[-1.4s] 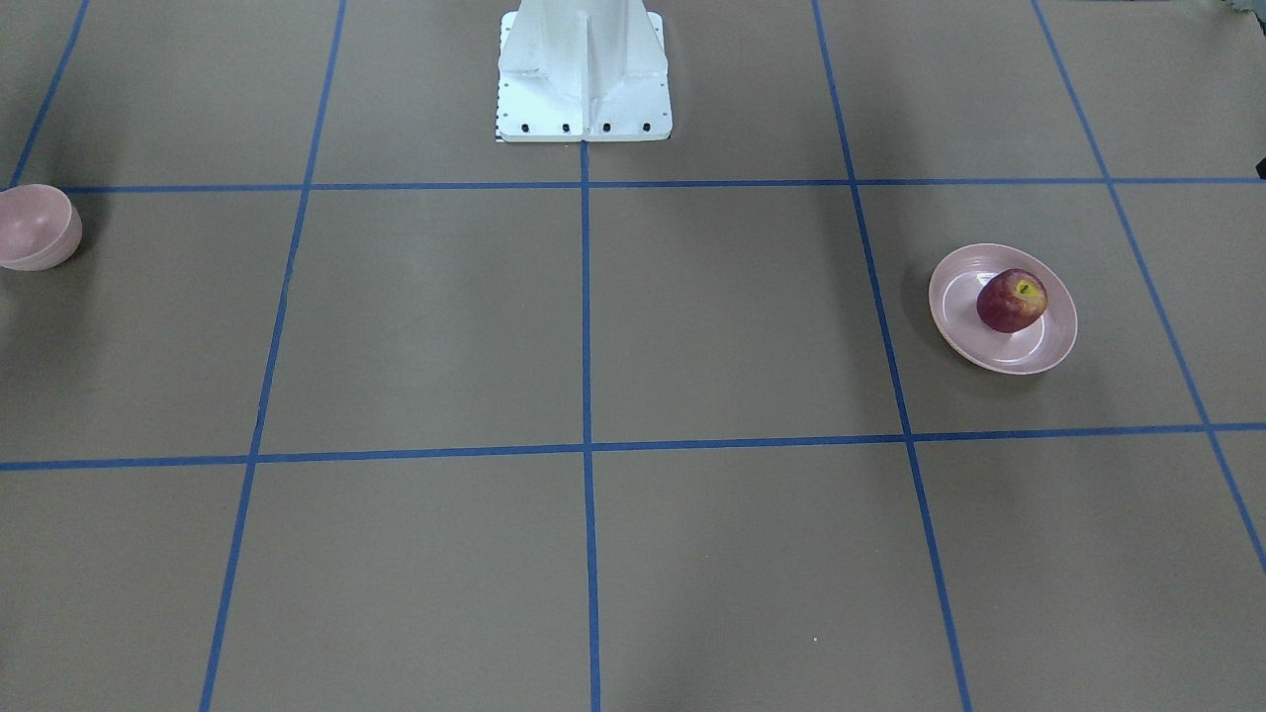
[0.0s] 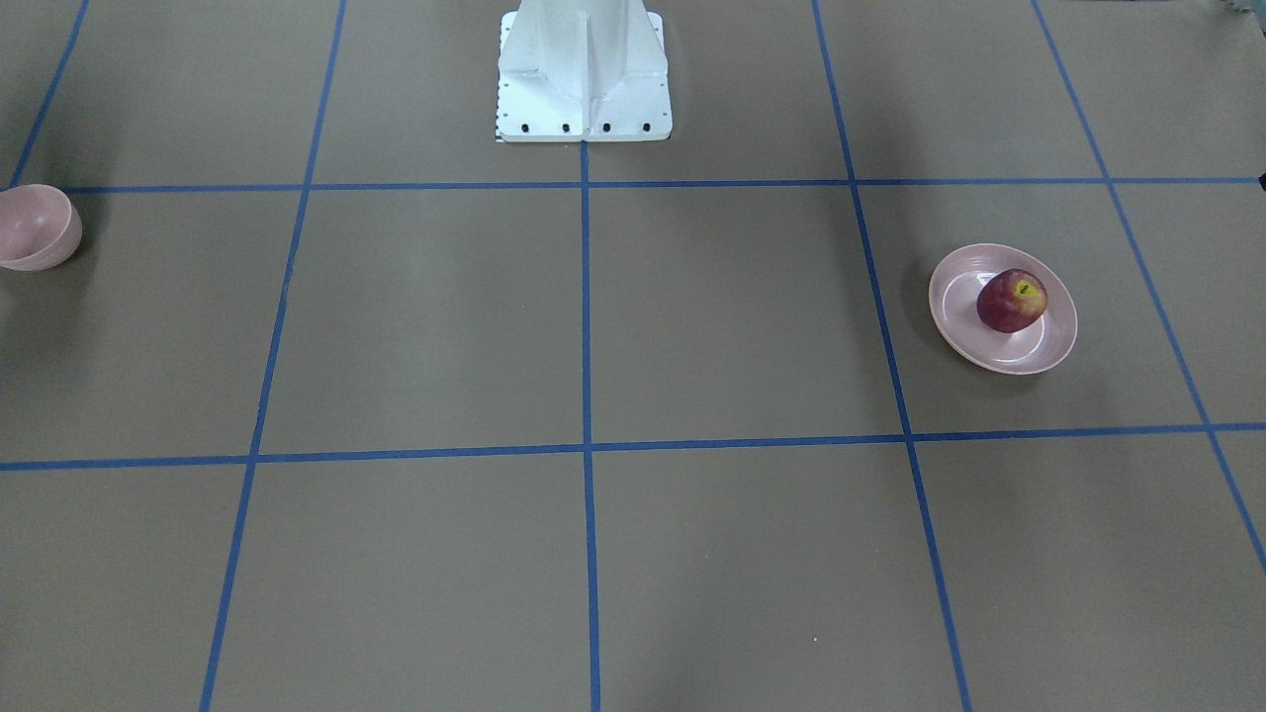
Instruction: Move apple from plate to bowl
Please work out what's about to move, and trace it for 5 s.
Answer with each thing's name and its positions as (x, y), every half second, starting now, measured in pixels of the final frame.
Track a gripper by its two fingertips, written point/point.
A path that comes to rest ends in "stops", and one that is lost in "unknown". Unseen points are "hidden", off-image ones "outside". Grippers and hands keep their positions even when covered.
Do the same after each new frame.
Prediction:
small pink bowl: (36, 227) (36, 227) (36, 227) (36, 228) (38, 230) (111, 241) (256, 261) (401, 280) (486, 298) (542, 314) (589, 329)
robot's left gripper: outside outside outside outside outside outside/(1258, 182) outside/(1258, 182) outside/(1258, 185) outside/(1250, 192) outside/(1241, 198) outside/(1224, 209)
robot's right gripper: outside outside outside (6, 237)/outside (6, 251)/outside (5, 255)/(2, 256) (105, 269)/(102, 271) (331, 297)/(328, 297) (479, 303)/(476, 303) (549, 328)/(546, 328) (552, 331)/(548, 330)

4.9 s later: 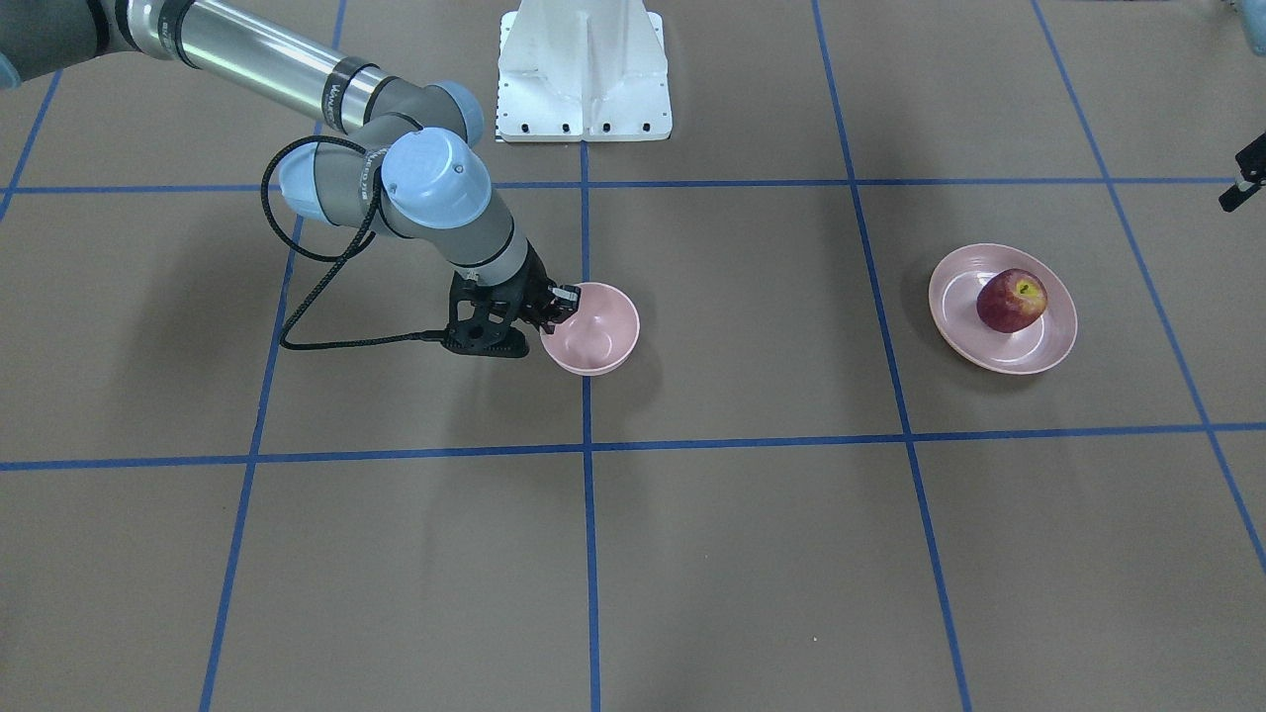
red apple: (1011, 301) (1011, 301) (1011, 301) (1011, 301) (1011, 301) (1011, 301) (1011, 301) (1004, 296) (942, 280) (806, 254) (703, 294)
robot's left gripper: outside/(1228, 208) outside/(1208, 216) (1215, 247)/(1148, 231) (1119, 266)/(1055, 260) (1063, 272)/(1002, 271) (1045, 287)/(983, 289) (1044, 294)/(983, 296) (1036, 294)/(979, 296) (998, 268)/(943, 266) (841, 247)/(780, 249) (687, 285)/(623, 295)
robot's right gripper: (552, 330)/(549, 330) (566, 327)/(530, 326) (521, 283)/(452, 281) (453, 283)/(382, 286) (405, 291)/(336, 297) (382, 291)/(314, 298) (379, 291)/(312, 297) (375, 290)/(308, 297) (335, 288)/(267, 295) (229, 288)/(156, 299) (106, 276)/(27, 292)

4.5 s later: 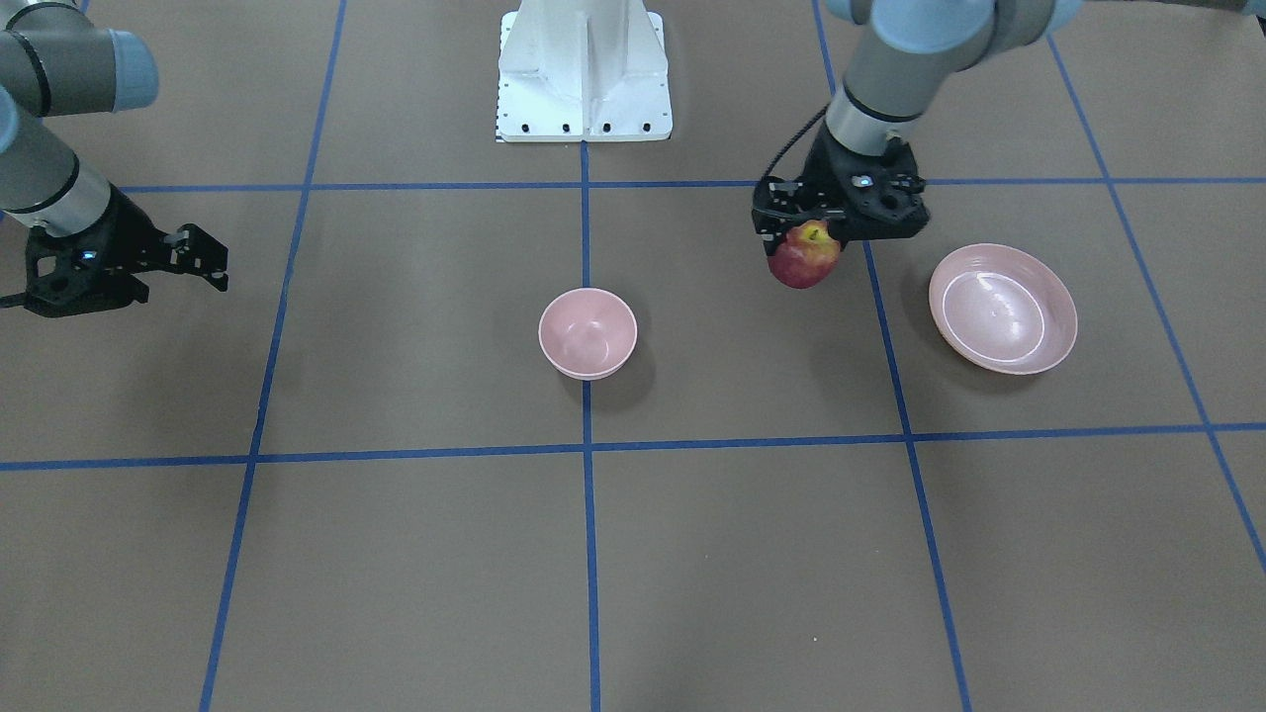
red apple: (803, 253) (701, 295) (601, 336) (597, 336) stops
robot's left gripper: (838, 247)/(776, 249) (684, 287)/(620, 296) (633, 320)/(573, 329) (631, 316)/(564, 325) (650, 311)/(581, 313) (811, 241)/(740, 233) (979, 246)/(907, 235) (1146, 290)/(1076, 268) (1209, 293)/(1140, 279) (1202, 291)/(1136, 281) (1257, 289)/(1185, 274)
robot's right gripper: (226, 288)/(153, 299) (105, 276)/(26, 292) (91, 269)/(14, 285) (94, 267)/(17, 283) (94, 267)/(17, 284) (90, 267)/(12, 283) (70, 266)/outside (60, 262)/outside (40, 265)/outside outside outside

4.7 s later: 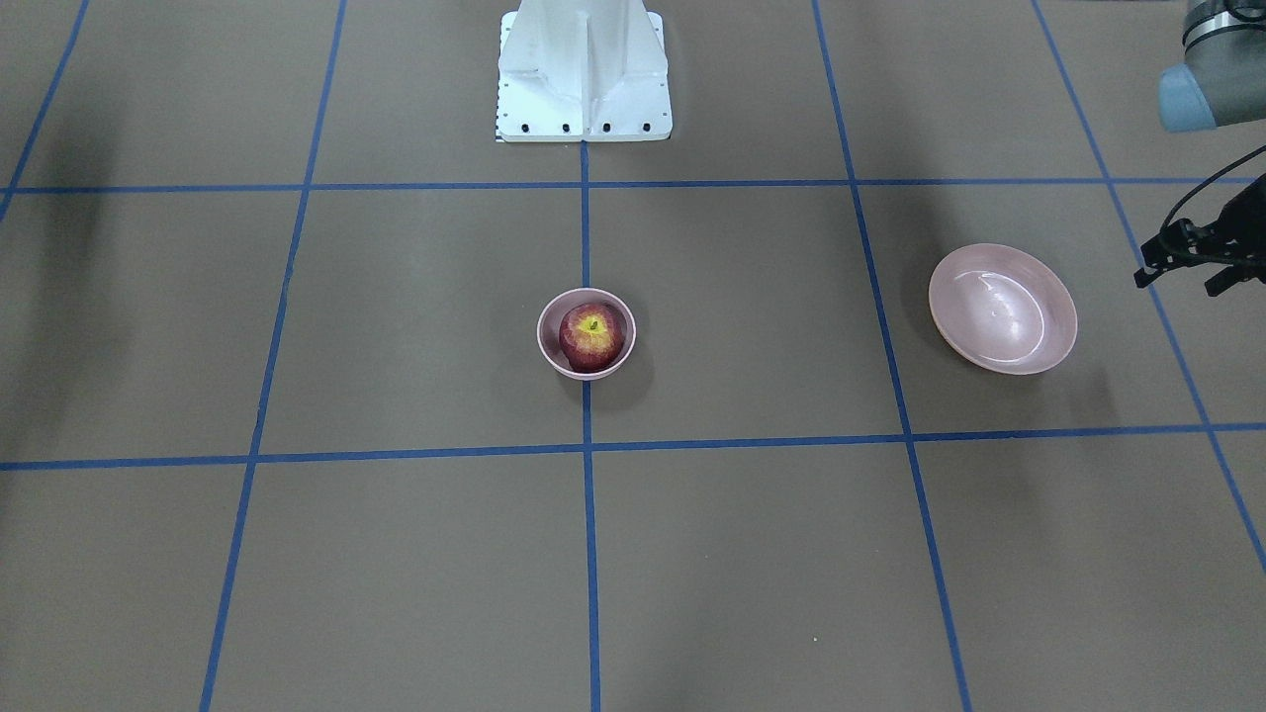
robot's left gripper: (1209, 290)/(1142, 281) outside/(1203, 268) outside/(1212, 245) outside/(1227, 250) outside/(1242, 258) stops

